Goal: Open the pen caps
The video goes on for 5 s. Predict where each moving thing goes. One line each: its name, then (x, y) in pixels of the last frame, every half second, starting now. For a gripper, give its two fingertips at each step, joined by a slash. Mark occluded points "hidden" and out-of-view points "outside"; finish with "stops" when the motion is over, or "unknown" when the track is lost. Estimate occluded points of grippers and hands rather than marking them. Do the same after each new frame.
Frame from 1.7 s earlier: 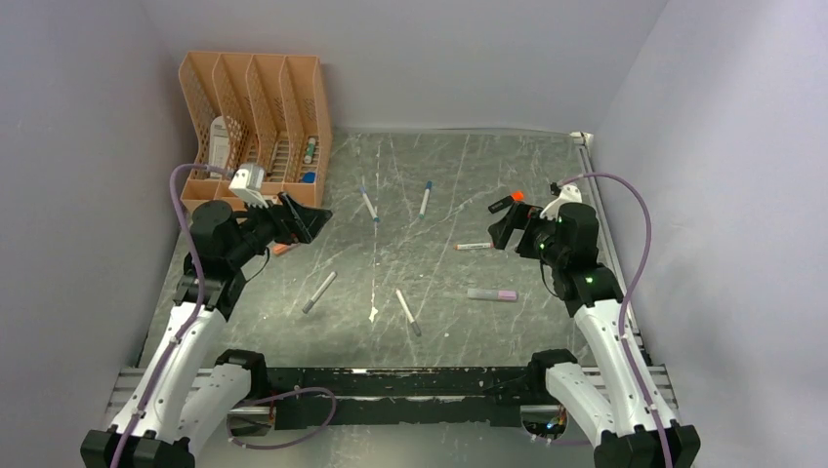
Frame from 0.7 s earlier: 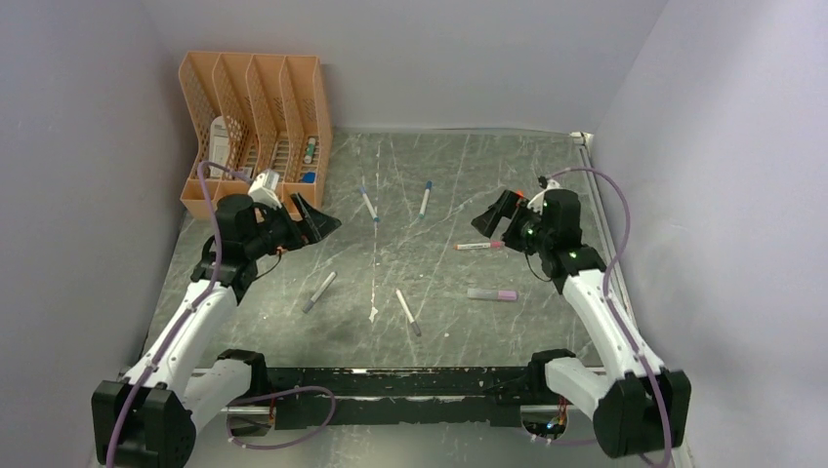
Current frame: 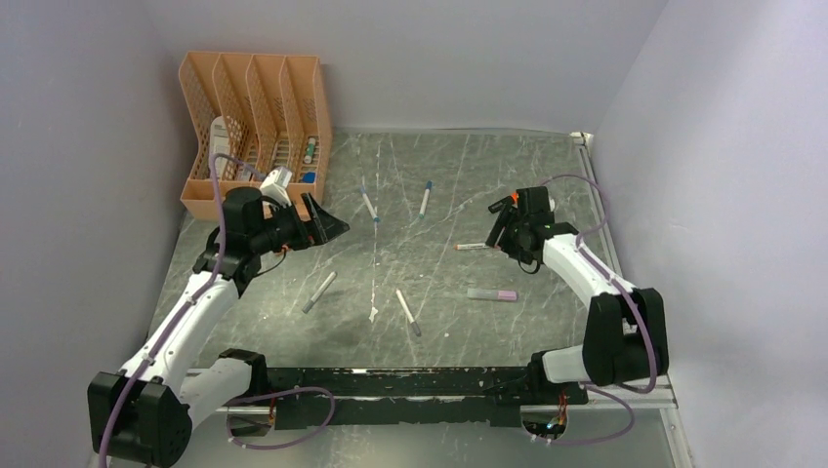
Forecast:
white marker with orange end: (476, 246) (476, 246) (476, 246) (475, 242) (474, 239) (474, 236) (474, 232) (475, 229) (478, 232) (479, 235) (471, 237)
small pink marker cap: (497, 244) (497, 244) (497, 244) hidden hidden hidden hidden (493, 226) hidden hidden hidden
robot's left gripper: (325, 231)/(347, 226) (332, 239)/(354, 232) (334, 240)/(356, 234) (334, 241)/(356, 235) (336, 243)/(358, 237) (336, 242)/(358, 237) (336, 242)/(358, 237) (336, 242)/(358, 237) (337, 246)/(359, 240) (342, 249)/(363, 243) (342, 250)/(364, 245)
robot's right gripper: (488, 243)/(510, 254) (480, 236)/(501, 247) (473, 229)/(492, 238) (472, 223)/(491, 229) (482, 243)/(501, 251) (475, 229)/(494, 237) (474, 223)/(494, 232) (474, 218)/(493, 229) (484, 224)/(492, 227) (459, 234)/(472, 233) (464, 243)/(472, 242)

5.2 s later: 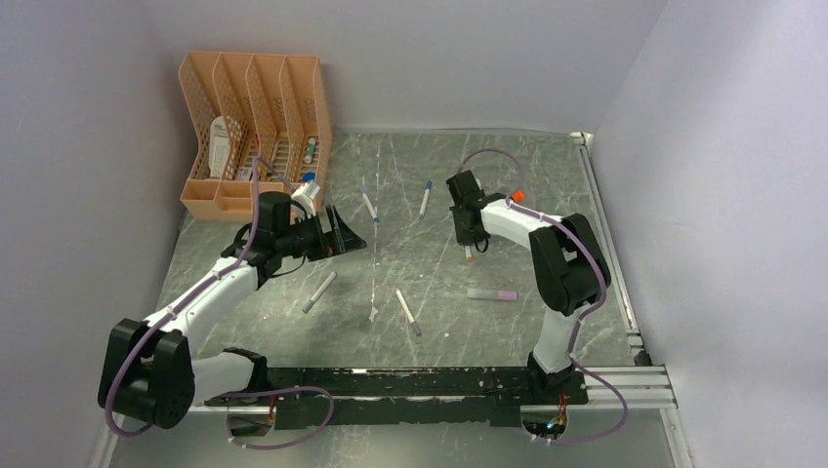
white marker with orange end: (466, 239) (429, 263) (413, 279) (409, 283) (404, 288) (387, 316) (387, 315) (388, 315) (393, 321) (389, 309) (391, 291)
small pink marker cap: hidden (406, 249) (401, 257) (396, 261) (388, 268) (386, 293) hidden hidden (388, 303) hidden hidden
robot's left gripper: (343, 250)/(365, 243) (360, 246)/(375, 237) (381, 255)/(396, 248) (388, 259)/(401, 252) (394, 258)/(398, 255) (391, 259)/(401, 254) (344, 251)/(370, 241) (329, 257)/(356, 246) (333, 264)/(359, 252) (368, 272)/(388, 262) (381, 273)/(396, 265)
robot's right gripper: (466, 243)/(468, 243) (433, 246)/(435, 246) (412, 274)/(413, 274) (407, 278)/(408, 278) (407, 279)/(408, 278) (413, 294)/(415, 293) (388, 314)/(401, 310) (384, 313)/(399, 309) (389, 316)/(390, 316) (381, 297)/(382, 296) (390, 283)/(392, 283)

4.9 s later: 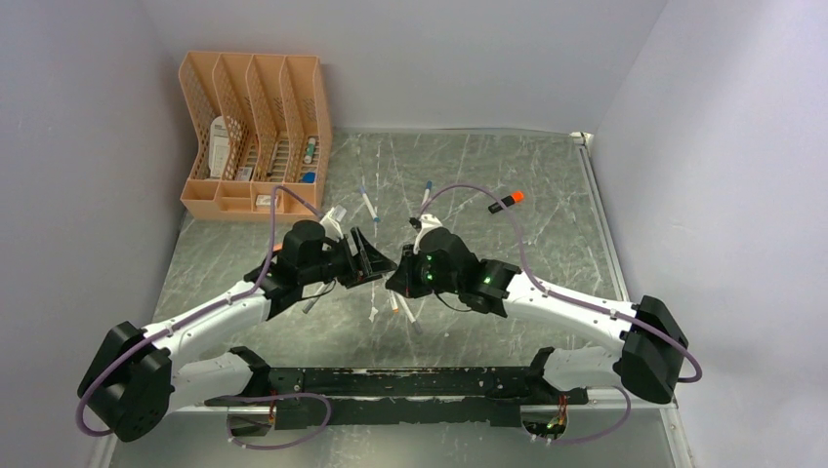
white marker with orange end: (391, 291) (392, 293) (394, 297) (397, 298) (403, 318) (412, 330) (424, 284) (411, 271) (410, 270) (410, 270) hidden
robot's left gripper: (381, 274)/(396, 265) (386, 271)/(395, 265) (394, 271)/(395, 271) (398, 271)/(398, 270) (408, 264)/(408, 264) (392, 206)/(393, 206) (381, 264)/(381, 264) (386, 265)/(387, 264) (382, 264)/(394, 263) (364, 255)/(387, 252) (342, 258)/(366, 255)
robot's right gripper: (389, 284)/(391, 283) (391, 287)/(392, 286) (394, 290)/(396, 289) (393, 284)/(396, 284) (405, 285)/(407, 285) (410, 311)/(412, 311) (423, 273)/(425, 273) (410, 262)/(411, 262) (405, 261)/(416, 261) (411, 265)/(423, 264) (405, 298)/(416, 293)

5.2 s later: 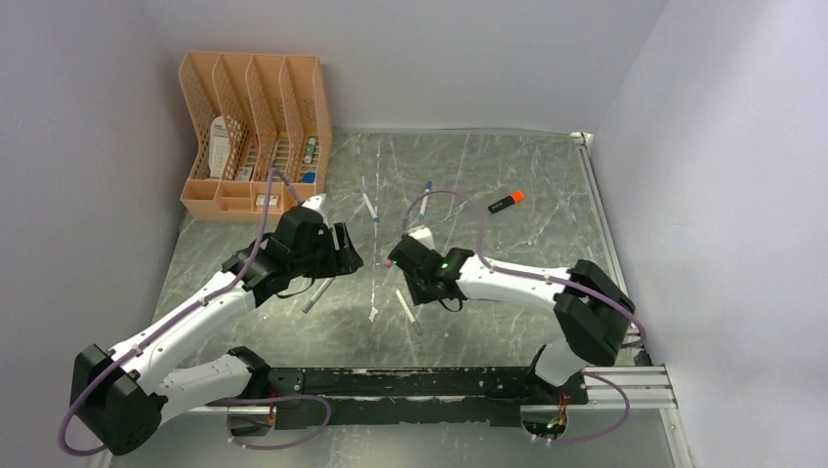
translucent grey highlighter: hidden (488, 295) (488, 295) (488, 292) (485, 290) (459, 287) (425, 289) (409, 297) (405, 295) (401, 287) (401, 286)
purple highlighter cap: hidden (507, 296) (507, 296) hidden hidden hidden (422, 267) (403, 273) (399, 270) (397, 260) (400, 259)
robot's left gripper: (337, 264)/(362, 261) (341, 267)/(366, 264) (345, 268)/(368, 265) (347, 271)/(371, 268) (349, 271)/(372, 268) (363, 269)/(385, 267) (390, 269)/(405, 264) (397, 265)/(407, 261) (402, 263)/(407, 261) (403, 260)/(405, 260) (407, 257)/(408, 258)
robot's right gripper: (419, 294)/(430, 290) (474, 277)/(500, 287) (483, 278)/(510, 296) (481, 288)/(503, 305) (483, 292)/(488, 295) (459, 293)/(463, 294) (413, 290)/(416, 290) (400, 288)/(402, 287) (398, 289)/(398, 289) (396, 286)/(396, 286) (395, 284)/(395, 283)

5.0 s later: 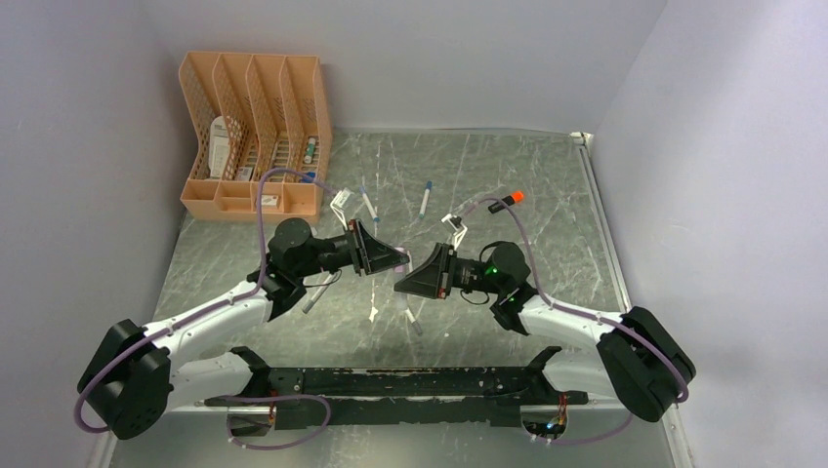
translucent grey highlighter: (401, 286) (400, 286) (405, 280) (413, 273) (422, 278) (428, 275) (428, 270) (431, 269) (431, 269) hidden hidden
purple highlighter cap: (400, 259) (400, 260) (407, 254) (415, 246) hidden (368, 249) (377, 256) (380, 255) (380, 255) (380, 255) hidden
robot's left gripper: (407, 257)/(409, 258) (409, 260)/(412, 263) (411, 261)/(413, 263) (414, 192)/(416, 193) (391, 188)/(395, 188) (367, 252)/(373, 251) (372, 258)/(377, 258) (371, 255)/(383, 255) (355, 249)/(381, 248) (332, 239)/(361, 237) (313, 243)/(343, 240)
robot's right gripper: (394, 284)/(395, 283) (394, 286)/(394, 285) (394, 287)/(394, 286) (398, 312)/(398, 311) (416, 282)/(419, 282) (426, 277)/(430, 277) (424, 273)/(428, 273) (421, 268)/(435, 268) (421, 267)/(437, 263) (404, 289)/(415, 283) (396, 294)/(407, 286)

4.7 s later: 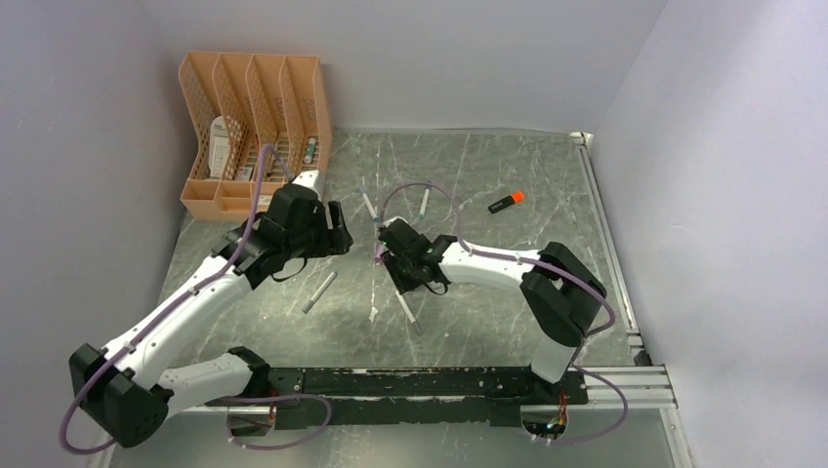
white marker with grey cap: (409, 313) (409, 313) (410, 315) (390, 314) (395, 281) (403, 254) (401, 251) (400, 249) (405, 253) (406, 272) (401, 286)
robot's left gripper: (322, 241)/(351, 239) (312, 244)/(341, 241) (312, 246)/(341, 243) (313, 251)/(342, 248) (332, 268)/(358, 268) (373, 265)/(388, 270) (386, 267)/(399, 273) (398, 275)/(406, 278) (401, 276)/(404, 277) (386, 294)/(389, 296) (379, 305)/(382, 307)
robot's right gripper: (399, 286)/(410, 280) (398, 296)/(409, 288) (406, 299)/(410, 298) (390, 300)/(394, 301) (391, 273)/(394, 274) (403, 237)/(406, 238) (402, 231)/(404, 233) (402, 232)/(404, 234) (410, 233)/(415, 235) (425, 244)/(443, 237) (413, 288)/(425, 270)

